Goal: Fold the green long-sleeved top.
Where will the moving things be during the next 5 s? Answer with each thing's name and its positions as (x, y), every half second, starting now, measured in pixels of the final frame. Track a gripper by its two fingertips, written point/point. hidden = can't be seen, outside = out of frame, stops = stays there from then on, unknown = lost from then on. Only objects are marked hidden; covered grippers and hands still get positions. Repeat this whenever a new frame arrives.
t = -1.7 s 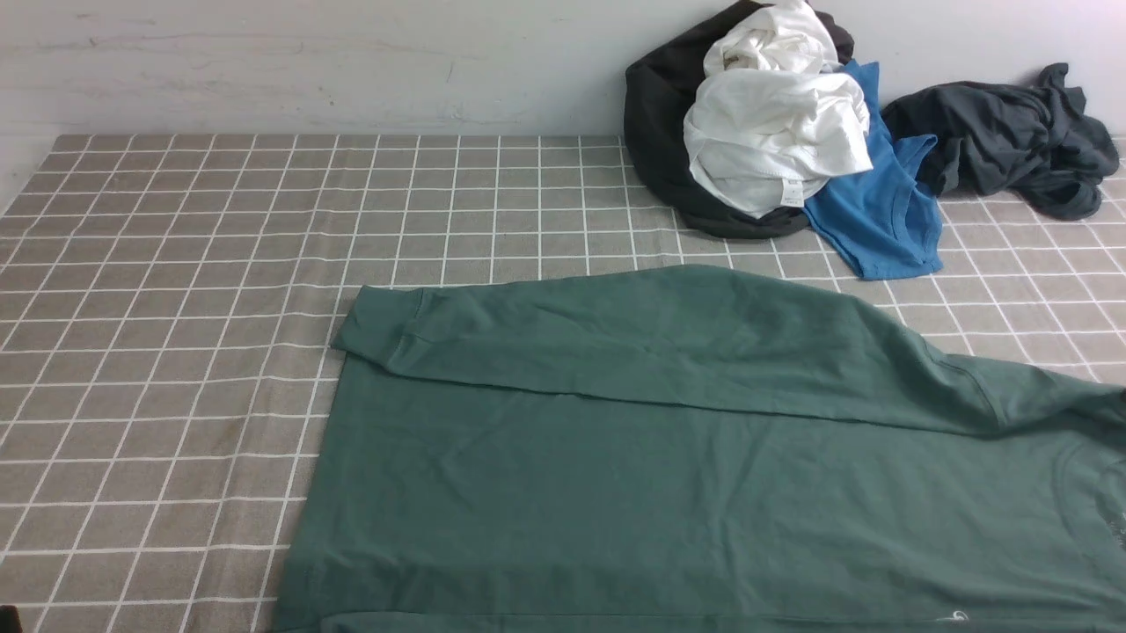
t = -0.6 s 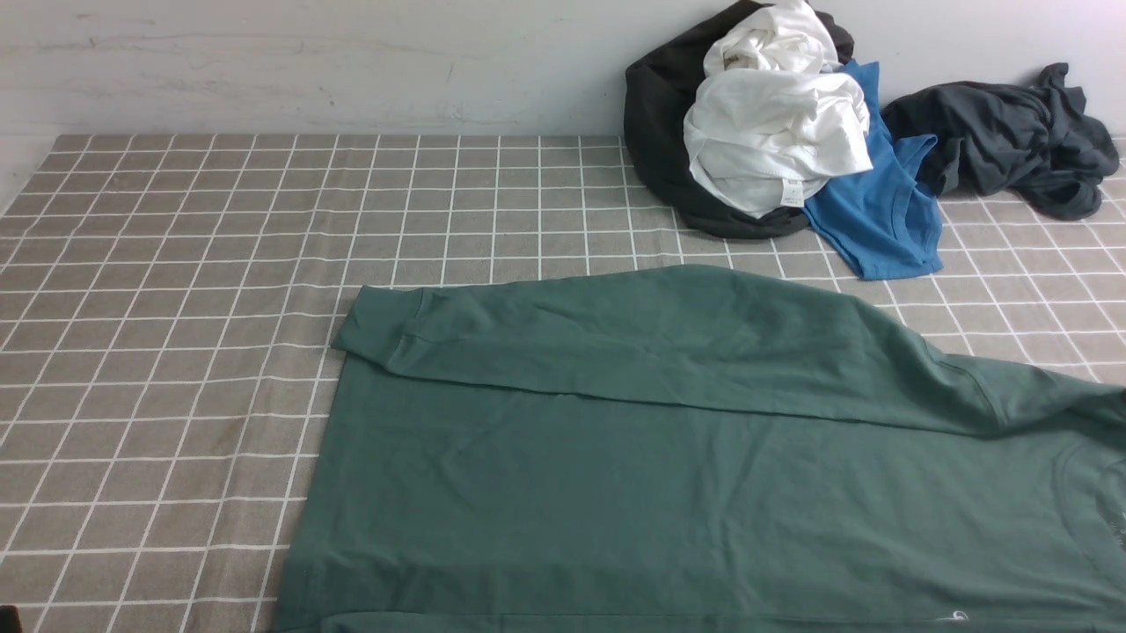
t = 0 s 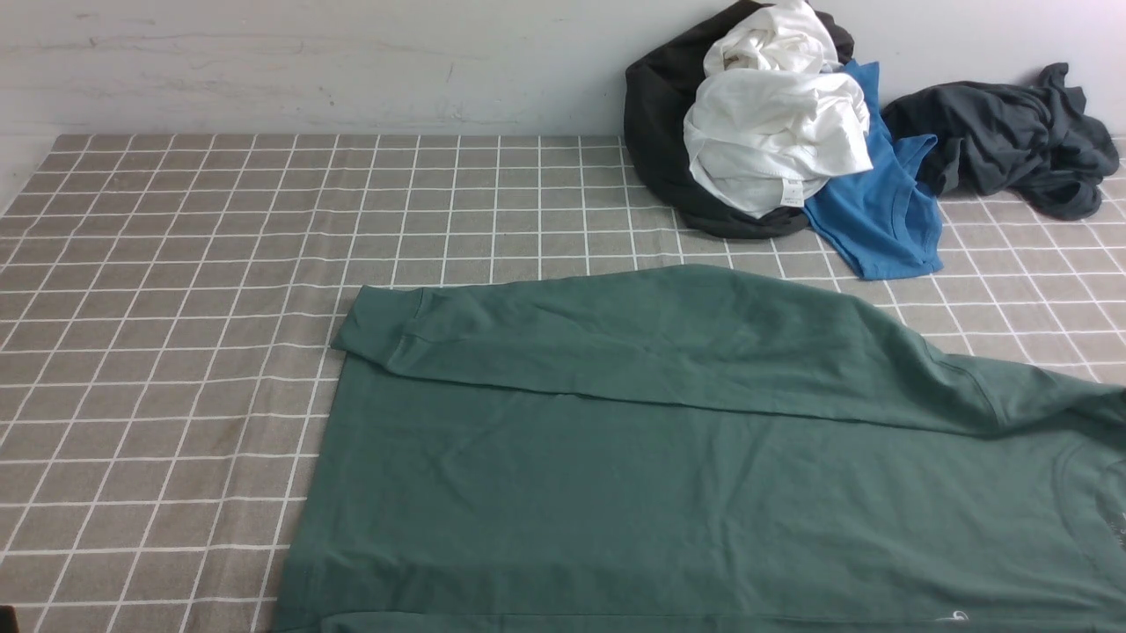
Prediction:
robot's left gripper: outside (51, 610)/(51, 610) (77, 575)/(77, 575) (91, 496)/(91, 496) (233, 620)/outside (314, 625)/outside outside (387, 442)/(390, 445) (374, 428)/(384, 436) (354, 318)/(407, 348) (349, 335)/(400, 354)
robot's right gripper: outside outside outside outside (1043, 600)/(1043, 600) (1038, 614)/(1038, 614) (1038, 614)/(1038, 614) (1042, 613)/(1042, 613) (1055, 605)/(1055, 605) (1053, 497)/(1053, 497) (1053, 487)/(1053, 487)

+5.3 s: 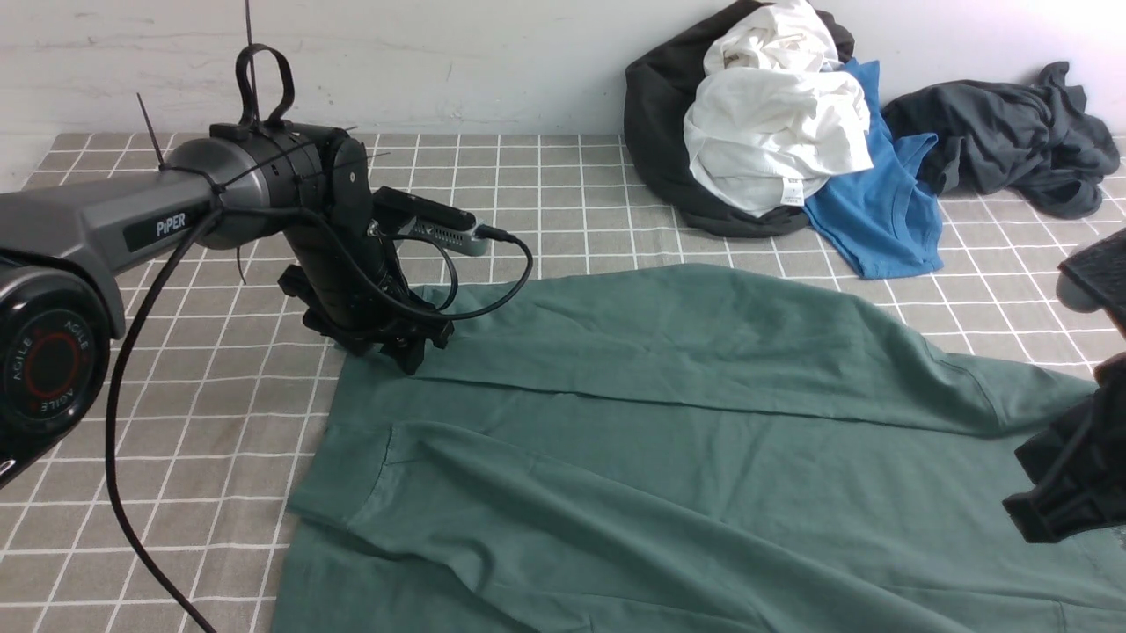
green long-sleeved top: (690, 471) (689, 472) (684, 480) (674, 488) (671, 490) (670, 491) (670, 491) (666, 492) (646, 496) stops
robot's left gripper: (374, 353)/(417, 369) (395, 340)/(399, 341) (336, 394)/(341, 395) (274, 595)/(313, 605) outside outside outside outside outside stops
robot's right gripper: (1037, 463)/(1037, 463) (1038, 461)/(1038, 461) (1039, 462)/(1039, 462) (1001, 518)/(1003, 516) (1081, 617)/(1109, 588) (1121, 621)/outside (1117, 625)/outside (1117, 627)/outside outside outside outside

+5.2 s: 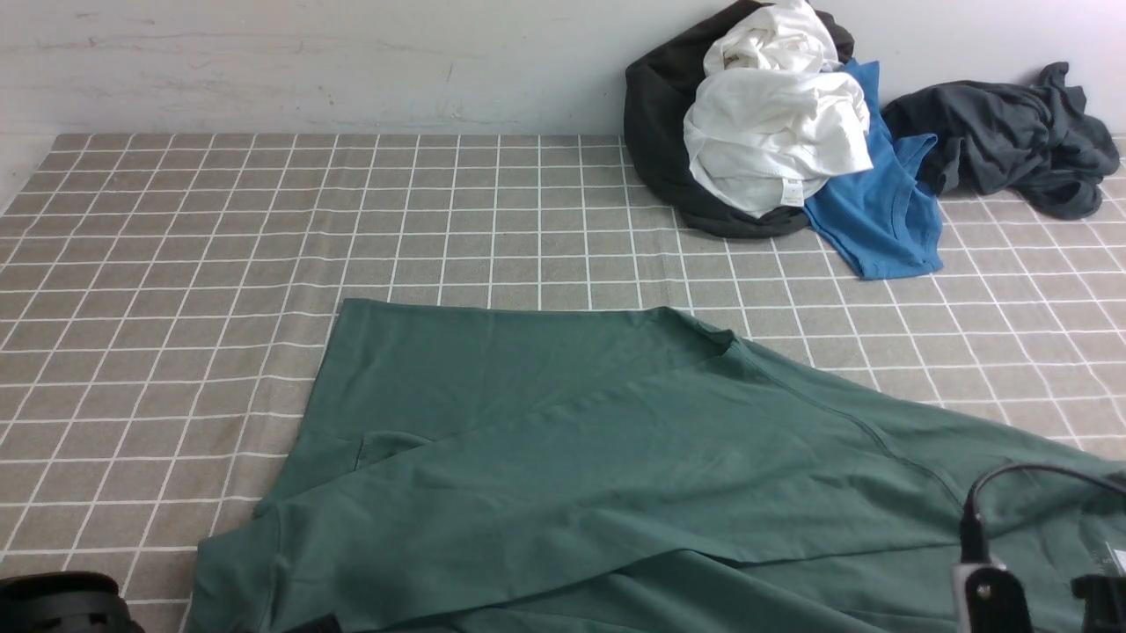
green long-sleeved top: (642, 498) (615, 461) (646, 418) (640, 426) (640, 426) (639, 424) (637, 420) (637, 420) (637, 420) (668, 420) (727, 416)
robot's left gripper: outside (201, 405)/(203, 408) (280, 292)/(283, 295) (294, 295)/(319, 320) (262, 295)/(300, 318) (292, 327)/(309, 338) (289, 335)/(307, 344) (317, 440)/(334, 451) (335, 444)/(352, 454) (336, 449)/(353, 459) (290, 313)/(311, 324)
robot's right gripper: outside (1015, 423)/(1015, 420) (928, 332)/(929, 330) (871, 337)/(887, 320) (753, 367)/(792, 344) (691, 340)/(730, 324) (824, 249)/(868, 236) (1040, 334)/(1099, 328) (1101, 455)/outside (1075, 462)/(1099, 466) outside

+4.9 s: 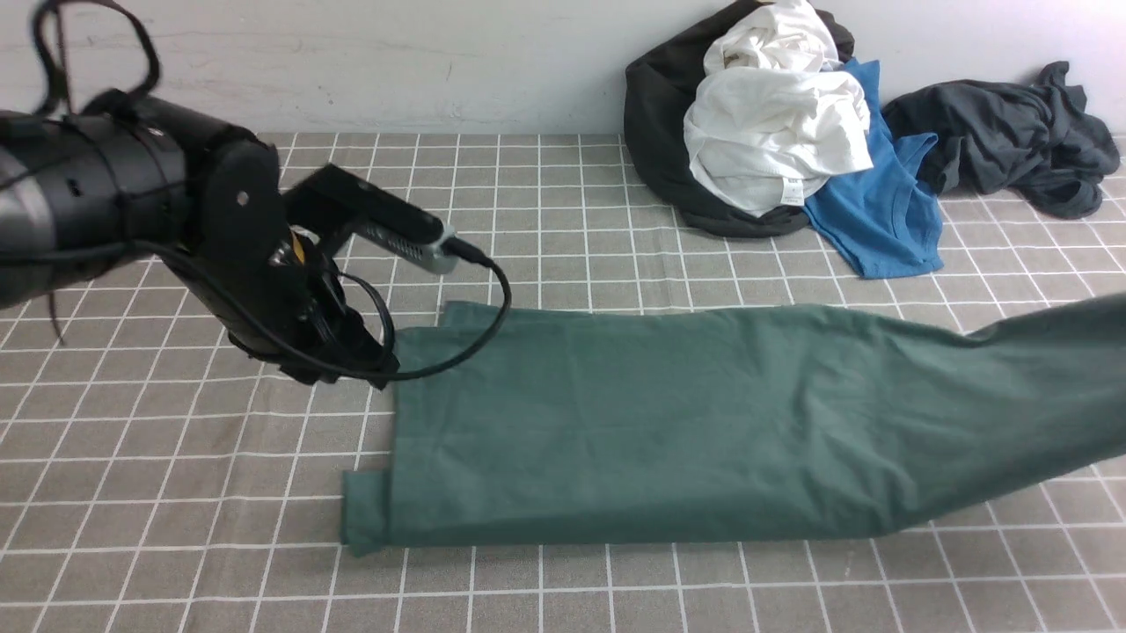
green long-sleeved top: (725, 418) (733, 409) (713, 422) (697, 429) stops
robot's left gripper: (317, 364)/(336, 375) (245, 275)/(268, 287) (235, 273)/(258, 286) (234, 273)/(258, 286) (239, 278)/(262, 290) (83, 453)/(112, 467) outside outside stops
robot's right gripper: outside (894, 129)/(903, 126) (560, 396)/(569, 391) (581, 355)/(638, 323) (571, 464)/(625, 427) (569, 462)/(613, 417) (787, 401)/(806, 380) (998, 363)/(1002, 358) (1000, 376)/(1003, 372) outside outside

